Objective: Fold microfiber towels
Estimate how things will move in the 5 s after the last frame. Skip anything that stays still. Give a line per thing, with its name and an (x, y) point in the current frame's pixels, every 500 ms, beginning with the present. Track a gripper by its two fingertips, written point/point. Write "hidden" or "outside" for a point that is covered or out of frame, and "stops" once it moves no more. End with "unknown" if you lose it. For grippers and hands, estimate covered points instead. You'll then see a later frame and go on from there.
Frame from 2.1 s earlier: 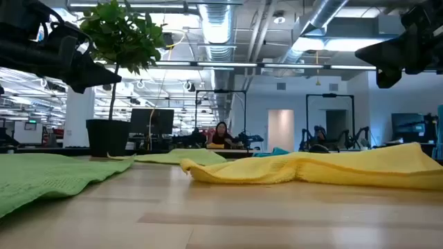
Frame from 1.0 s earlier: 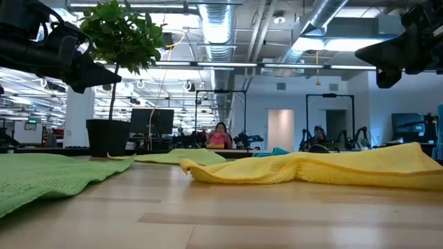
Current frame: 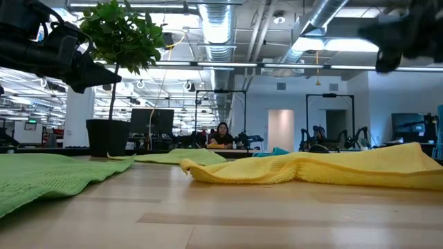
robot's left gripper: (122, 81)/(122, 81) (122, 81)/(122, 81) (122, 81)/(122, 81) (124, 51)/(124, 51) (163, 55)/(163, 55) (197, 73)/(197, 73) (214, 83)/(215, 82) (211, 86)/(214, 80) (212, 83)/(215, 76) stops
robot's right gripper: (359, 26)/(357, 28) outside outside (359, 2)/(359, 2) (373, 44)/(373, 44) (379, 59)/(379, 59) (383, 61)/(384, 70) (393, 98)/(407, 105) (394, 131)/(405, 131) (403, 149)/(409, 146) (412, 170)/(417, 165)

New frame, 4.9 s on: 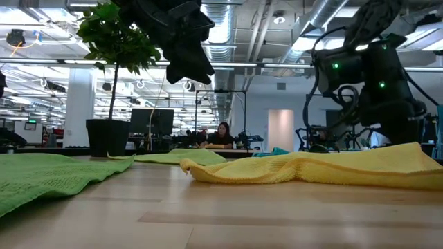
yellow microfiber towel: (332, 168) (332, 168) (332, 168) (325, 168) (321, 168) (322, 167) stops
robot's left gripper: (212, 82)/(214, 75) (212, 82)/(214, 75) (209, 85)/(211, 77) (210, 105)/(213, 99) (235, 115)/(236, 109) (257, 129)/(256, 125) (261, 147)/(260, 143) (258, 150)/(257, 146) (256, 154)/(256, 151) (257, 164)/(256, 162) (241, 154)/(240, 152)
robot's right gripper: (412, 166)/(417, 162) (407, 172)/(410, 168) (403, 170)/(403, 169) (375, 152)/(374, 152) (360, 131)/(359, 131) (362, 129)/(361, 129) stops

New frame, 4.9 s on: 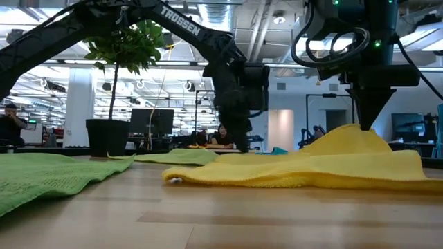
yellow microfiber towel: (320, 165) (319, 164) (319, 164) (319, 164) (318, 164) (314, 162) (304, 155) (298, 150) (301, 148) (305, 147) (308, 147)
robot's left gripper: (244, 154)/(243, 151) (240, 153)/(240, 152) (242, 154)/(242, 154) (252, 156)/(251, 155) (244, 163)/(243, 162) (236, 158)/(236, 158) (229, 136)/(229, 136) (225, 129)/(225, 129) (219, 127)/(219, 127) (219, 126)/(219, 126) (213, 142)/(213, 142)
robot's right gripper: (365, 128)/(364, 128) (365, 128)/(364, 128) (365, 128)/(364, 128) (365, 128)/(364, 128) (367, 128)/(366, 128) (364, 128)/(364, 128) (348, 117)/(348, 116) (348, 111)/(348, 110) (374, 106)/(373, 106) (399, 111)/(398, 111) (406, 106)/(405, 106)

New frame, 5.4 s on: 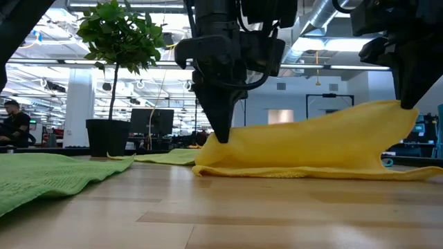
yellow microfiber towel: (311, 149) (304, 155) (298, 161) (297, 164) (295, 165) (293, 165) (293, 165) (293, 165) (293, 165) (303, 167) (296, 167)
robot's left gripper: (224, 143)/(224, 143) (224, 143)/(223, 143) (230, 143)/(230, 143) (230, 143)/(229, 142) (211, 125)/(210, 123) (230, 128)/(230, 126) (243, 141)/(243, 135) (234, 158)/(233, 153) (225, 167)/(224, 162) (224, 168)/(224, 164) (216, 164)/(216, 163)
robot's right gripper: (406, 107)/(402, 107) (414, 106)/(394, 107) (420, 106)/(390, 107) (421, 106)/(391, 107) (421, 106)/(391, 107) (398, 109)/(377, 109) stops

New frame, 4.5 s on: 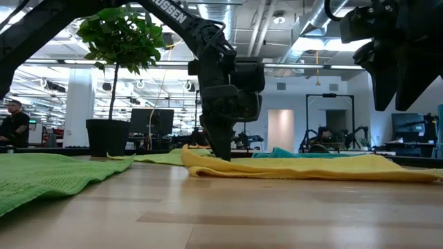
yellow microfiber towel: (303, 167) (296, 167) (308, 164) (319, 160) (331, 156) (327, 158) (320, 157) (326, 149) (331, 145) (335, 148) (338, 152)
robot's left gripper: (224, 168)/(224, 164) (216, 164)/(216, 163) (217, 147)/(217, 147) (291, 125)/(292, 125) (315, 112)/(315, 111) (288, 127)/(288, 127) (273, 109)/(273, 109) (302, 89)/(302, 89) (310, 84)/(310, 84) (315, 87)/(316, 87) (327, 108)/(327, 107)
robot's right gripper: (400, 109)/(378, 109) (398, 109)/(376, 108) (397, 109)/(374, 107) (414, 109)/(386, 107) (415, 109)/(387, 106) (393, 108)/(369, 106) (380, 149)/(365, 140) (376, 167)/(364, 157) (377, 164)/(365, 155) (373, 116)/(360, 114) (378, 95)/(364, 98)

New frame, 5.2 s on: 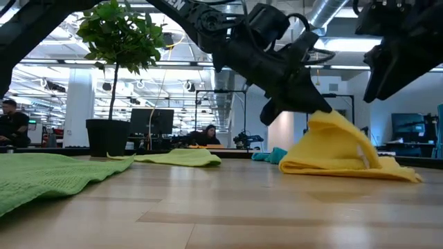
robot's left gripper: (330, 111)/(331, 110) (322, 118)/(332, 110) (335, 106)/(345, 95) (342, 99)/(351, 88) (328, 103)/(335, 95) (279, 116)/(284, 113) (277, 127)/(282, 124) stops
robot's right gripper: (379, 98)/(365, 100) (379, 97)/(365, 100) (379, 97)/(365, 100) (379, 97)/(365, 100) (378, 97)/(364, 100) (349, 118)/(343, 117) (373, 142)/(352, 138) (355, 128)/(344, 129) (349, 145)/(339, 148) (348, 149)/(343, 150) (361, 130)/(360, 131)

